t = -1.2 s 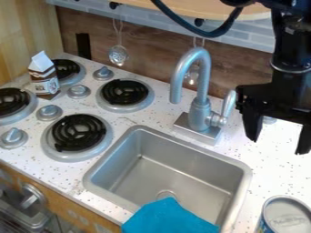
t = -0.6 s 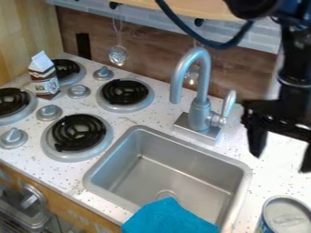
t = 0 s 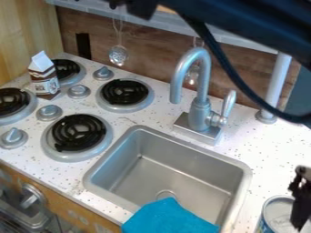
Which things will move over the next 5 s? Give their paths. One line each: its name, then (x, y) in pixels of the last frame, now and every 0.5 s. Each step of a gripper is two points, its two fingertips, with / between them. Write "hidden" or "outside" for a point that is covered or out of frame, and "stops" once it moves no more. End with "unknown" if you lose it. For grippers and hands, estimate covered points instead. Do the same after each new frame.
blue and orange food can: (283, 229) (283, 229) (283, 229) (283, 229) (282, 225) (280, 214) (279, 201) (282, 198) (285, 195) (286, 194) (284, 197)
black robot gripper: (297, 231)/(309, 231) (272, 231)/(309, 231) (260, 231)/(304, 231) (258, 231)/(300, 231) (257, 231)/(298, 231) (257, 221)/(299, 231) (263, 198)/(300, 219) (279, 185)/(304, 205) (295, 173)/(308, 192) (306, 163)/(309, 181) (293, 165)/(309, 183)

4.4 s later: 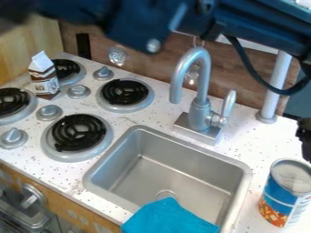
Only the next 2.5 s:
blue and orange food can: (287, 193) (284, 196) (282, 200) (280, 203) (280, 214) (282, 228)
black robot gripper: (308, 162)/(309, 181) (296, 164)/(309, 182) (284, 166)/(309, 184) (272, 168)/(309, 185) (271, 183)/(309, 201) (272, 201)/(309, 219)

